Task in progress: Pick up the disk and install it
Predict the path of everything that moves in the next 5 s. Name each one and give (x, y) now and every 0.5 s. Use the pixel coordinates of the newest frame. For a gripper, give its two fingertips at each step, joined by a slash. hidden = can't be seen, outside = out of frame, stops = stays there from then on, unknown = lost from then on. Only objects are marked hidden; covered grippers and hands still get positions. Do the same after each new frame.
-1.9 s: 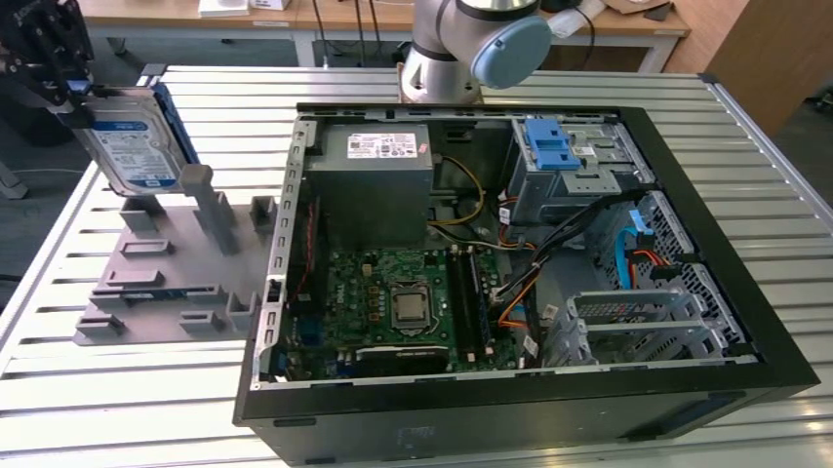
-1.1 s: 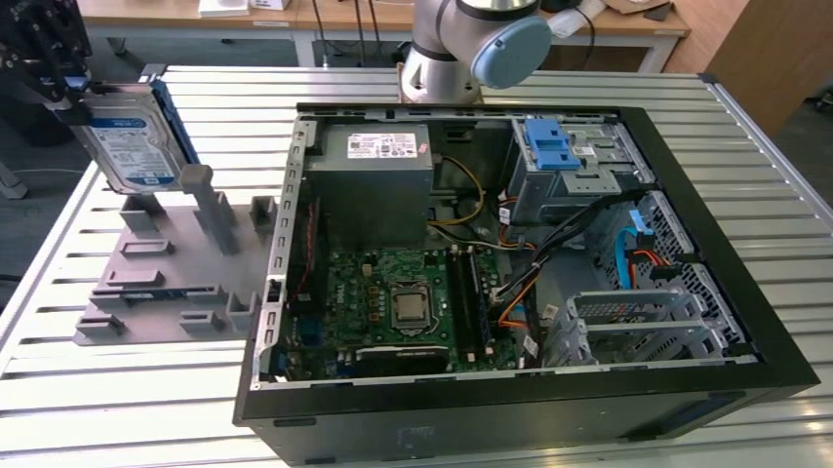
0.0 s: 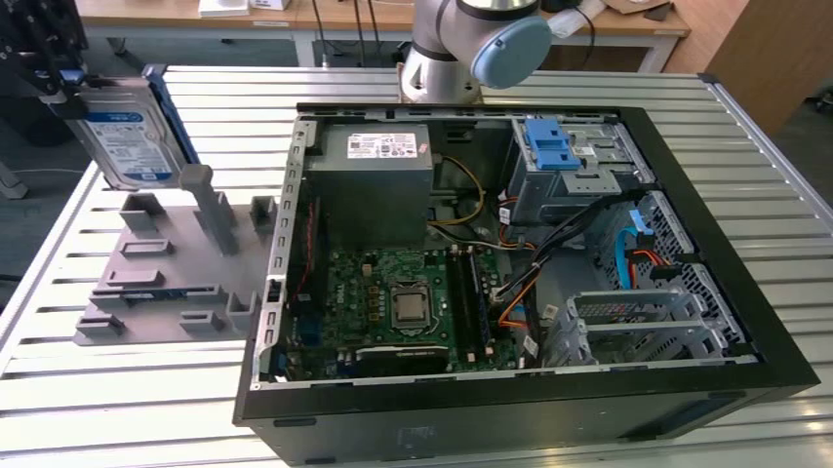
hard disk in blue caddy: (130, 133) (128, 129) (127, 126) (126, 123) (123, 120) (121, 116) (120, 113) (118, 110) (116, 106) (114, 102) (112, 99)
gripper: (88, 101)/(78, 117) (86, 98)/(75, 113) (84, 94)/(73, 110) (82, 91)/(71, 107) (80, 87)/(69, 103) (77, 84)/(66, 99) (75, 80)/(63, 95) (73, 76)/(61, 92) (70, 72)/(58, 88) (68, 68)/(56, 84) (65, 64)/(53, 80)

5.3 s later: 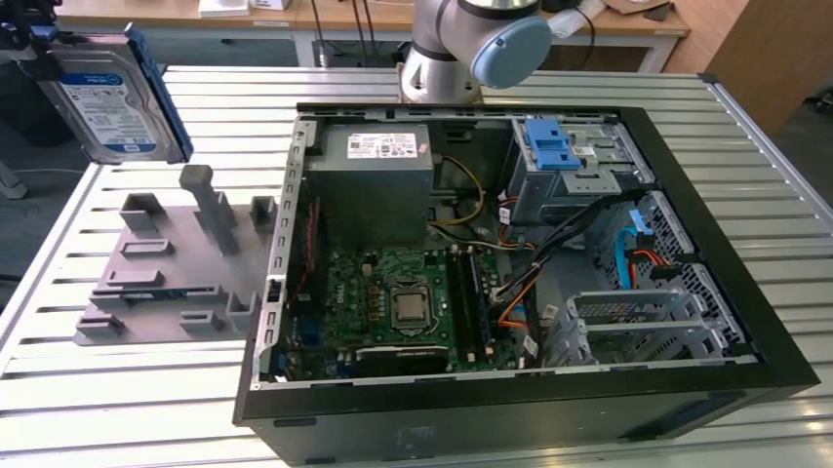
hard disk in blue caddy: (111, 97) (111, 97) (110, 97) (110, 95) (104, 86) (98, 75) (91, 64) (86, 55) (80, 45) (76, 37) (72, 30)
gripper: (64, 62)/(52, 78) (66, 62)/(54, 77) (66, 62)/(54, 77) (65, 61)/(53, 76) (56, 46)/(43, 61) (49, 35)/(36, 50) (43, 25)/(28, 39) (36, 14)/(21, 29) (30, 3)/(14, 18) outside/(7, 8) outside

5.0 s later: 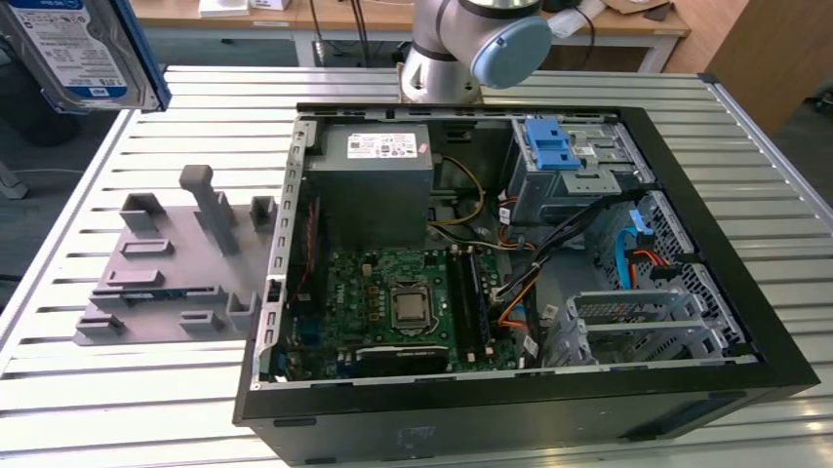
hard disk in blue caddy: (72, 30) (74, 29) (77, 29) (79, 28) (81, 27) (87, 27) (94, 27) (100, 28) (106, 28) stops
gripper: outside outside outside outside outside outside outside outside outside outside outside/(46, 2)

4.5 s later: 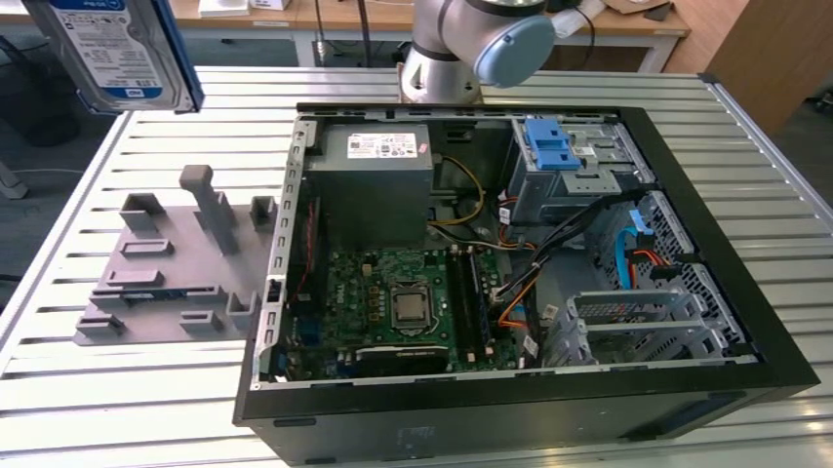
hard disk in blue caddy: (108, 30) (110, 33) (111, 34) (111, 34) (114, 34) (118, 34) (125, 35) (131, 35) (135, 36) (140, 36) (145, 36)
gripper: outside outside/(46, 2) outside/(47, 3) outside/(47, 3) outside/(50, 3) outside/(56, 3) outside/(63, 4) outside/(70, 4) outside/(76, 5) outside/(82, 6) outside/(87, 6)

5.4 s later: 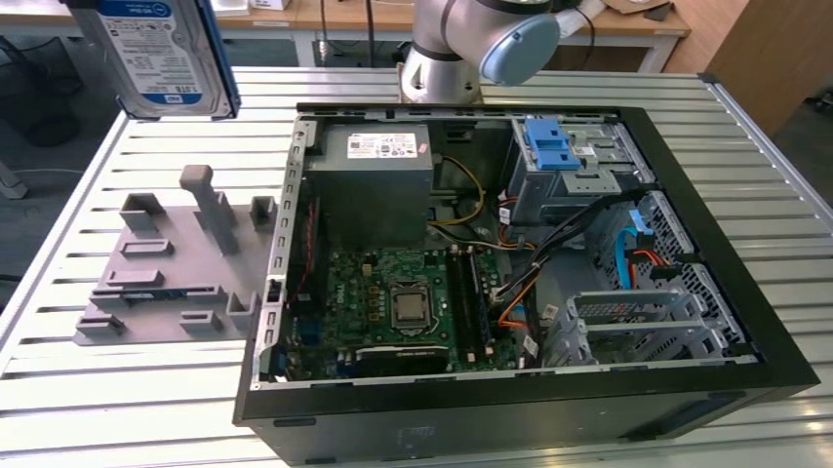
hard disk in blue caddy: (148, 36) (148, 37) (148, 38) (148, 40) (147, 44) (150, 48) (157, 51) (167, 53) (173, 58) (181, 63) (195, 64)
gripper: outside/(90, 6) outside/(91, 6) outside/(90, 8) outside/(90, 9) outside/(86, 14) (100, 3)/(86, 18) (117, 5)/(104, 20) (123, 7)/(111, 23) (122, 14)/(109, 30) (135, 18)/(123, 34) (152, 20)/(141, 36)

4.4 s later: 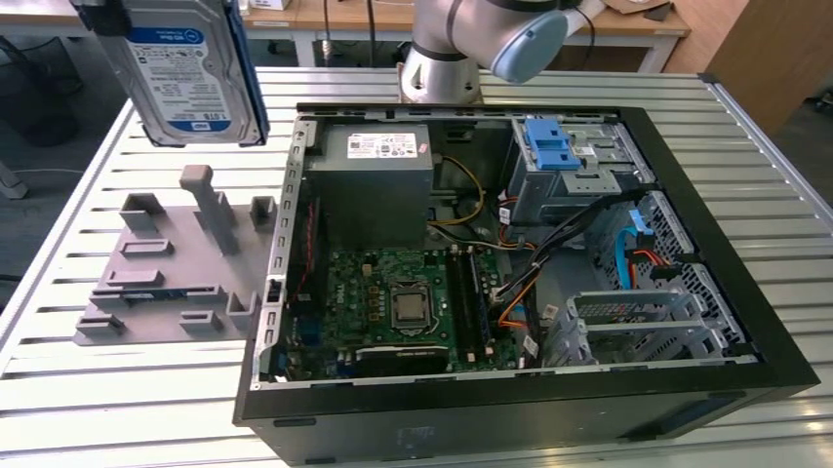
hard disk in blue caddy: (178, 62) (192, 64) (206, 66) (220, 68) (233, 69) (241, 71) (249, 72) (256, 74) (261, 76) (265, 82) (277, 87)
gripper: (131, 17)/(119, 33) (149, 20)/(138, 36) (163, 21)/(152, 38) (176, 23)/(166, 40) (188, 24)/(178, 41) (197, 25)/(188, 42) (206, 27)/(198, 44) (213, 28)/(204, 45) (217, 31)/(208, 48) (222, 36)/(215, 54) (232, 42)/(225, 60)

